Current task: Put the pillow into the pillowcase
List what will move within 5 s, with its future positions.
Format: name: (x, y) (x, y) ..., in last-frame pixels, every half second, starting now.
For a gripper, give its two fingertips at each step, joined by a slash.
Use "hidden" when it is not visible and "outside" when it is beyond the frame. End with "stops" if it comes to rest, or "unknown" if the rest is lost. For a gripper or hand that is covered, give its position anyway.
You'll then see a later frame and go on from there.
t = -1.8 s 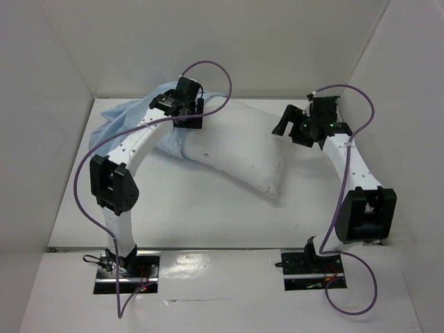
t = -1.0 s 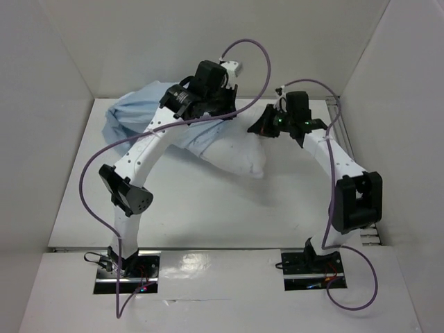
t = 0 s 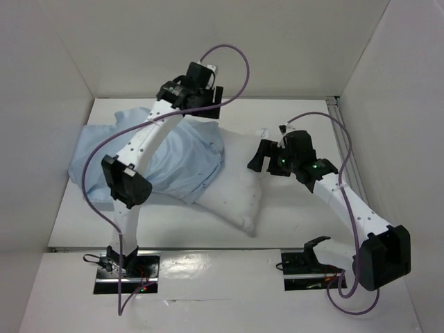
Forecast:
white pillow: (198, 173) (198, 173) (208, 152) (212, 152) (212, 154) (212, 154) (212, 154) (212, 154) (196, 135) (189, 132) (189, 132)
light blue pillowcase: (148, 157) (148, 157) (165, 145) (179, 128) (183, 122) (183, 121) (183, 121) (183, 121) (179, 120) (172, 122) (171, 122)
robot's left gripper: (200, 113)/(218, 115) (212, 127)/(213, 127) (237, 120)/(237, 120) (256, 129)/(257, 129) (205, 137)/(224, 141) (176, 189)/(195, 191) (184, 173)/(198, 174) (192, 166)/(192, 166) (207, 172)/(207, 172) (203, 173)/(209, 173) (193, 173)/(212, 173)
robot's right gripper: (249, 165)/(268, 169) (259, 166)/(276, 173) (240, 145)/(240, 145) (248, 164)/(248, 164) (261, 143)/(276, 153) (273, 155)/(290, 163) (266, 173)/(282, 182) (250, 182)/(266, 189) (232, 172)/(232, 172) (232, 163)/(232, 163) (233, 164)/(233, 164)

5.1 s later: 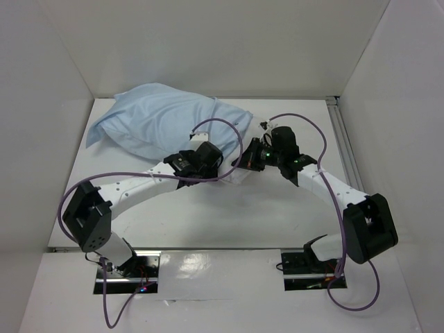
white pillow: (189, 132) (189, 132) (188, 131) (186, 130) (186, 130) (182, 128) (176, 124) (192, 151) (203, 188) (186, 193) (186, 193)
light blue pillowcase: (171, 122) (171, 122) (170, 122) (169, 123) (169, 123) (167, 122) (164, 120) (160, 143) (176, 185) (158, 191) (158, 191)
robot's left gripper: (192, 173)/(211, 173) (199, 175)/(201, 175) (202, 169)/(202, 169) (190, 181)/(211, 183) (196, 171)/(211, 172) (195, 168)/(195, 168) (231, 166)/(231, 166) (252, 131)/(252, 131) (264, 123)/(266, 123) (233, 131)/(252, 135) (207, 203)/(228, 208)
robot's right gripper: (233, 164)/(233, 164) (233, 164)/(233, 164) (233, 160)/(233, 160) (234, 158)/(234, 158) (236, 157)/(236, 157) (236, 156)/(236, 156) (230, 149)/(230, 149) (254, 140)/(254, 140) (262, 164)/(262, 164) (281, 150)/(298, 162) (273, 176)/(289, 184)

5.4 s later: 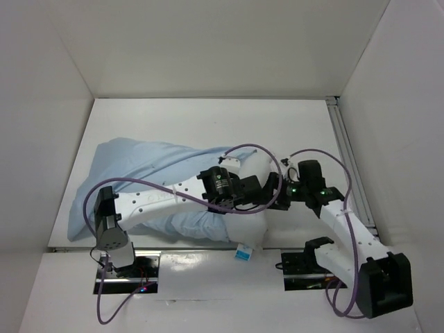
white pillow: (186, 193) (189, 173) (187, 174) (183, 190) (182, 189) (184, 166) (199, 145) (201, 139) stops
light blue pillowcase: (158, 191) (168, 176) (171, 178) (169, 193) (170, 190) (177, 163) (193, 138) (198, 135) stops
robot's left gripper: (216, 204)/(216, 204) (248, 111)/(248, 111) (274, 178)/(274, 178) (246, 139)/(255, 141) (216, 141)/(231, 141) (244, 138)/(244, 138) (238, 135)/(256, 138) (197, 196)/(218, 204) (194, 201)/(213, 207) (203, 203)/(221, 211) (205, 203)/(213, 206)
robot's right gripper: (251, 201)/(262, 205) (251, 116)/(251, 116) (239, 168)/(239, 168) (245, 176)/(248, 178) (270, 164)/(282, 169) (232, 182)/(232, 182) (237, 168)/(239, 169) (263, 173)/(281, 180) (268, 180)/(287, 188) stops

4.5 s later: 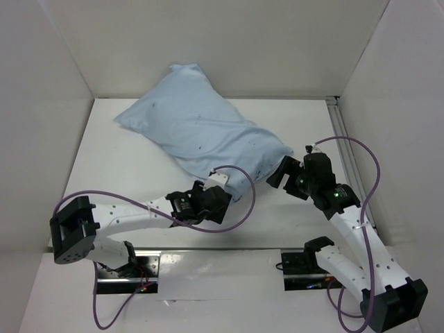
white pillow: (201, 139) (201, 139) (200, 141) (199, 144) (198, 147) (197, 147) (203, 142) (211, 100) hidden hidden hidden
light blue pillowcase: (198, 135) (198, 135) (197, 135) (196, 136) (195, 138) (194, 140) (200, 134) (208, 103) (211, 91) (200, 102) (179, 88)
robot's left gripper: (203, 203)/(221, 211) (206, 203)/(213, 206) (201, 196)/(201, 196) (187, 171)/(187, 171) (190, 179)/(190, 179) (197, 190)/(197, 190) (192, 181)/(192, 181) (177, 95)/(177, 95) (110, 21)/(110, 21) outside outside
robot's right gripper: (268, 180)/(287, 188) (267, 180)/(286, 188) (271, 178)/(291, 185) (273, 198)/(284, 203) (264, 192)/(275, 198) (261, 187)/(267, 191) (269, 181)/(269, 181) (282, 75)/(282, 75) outside outside outside

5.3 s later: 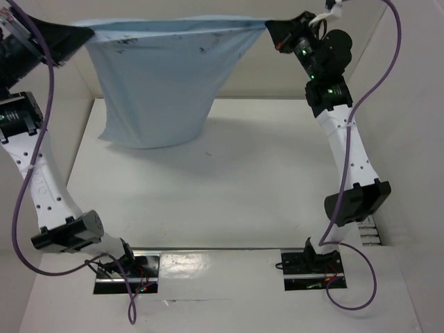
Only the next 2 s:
light blue pillowcase: (165, 76) (230, 150) (239, 165) (232, 168) (197, 166)
robot's left gripper: (90, 28)/(90, 28) (136, 73)/(139, 79) (180, 131)/(194, 125) (163, 154)/(184, 149) (159, 150)/(180, 146)
robot's right gripper: (269, 20)/(269, 20) (303, 112)/(307, 116) (292, 122)/(313, 132) (288, 156)/(310, 165) (247, 130)/(269, 135)

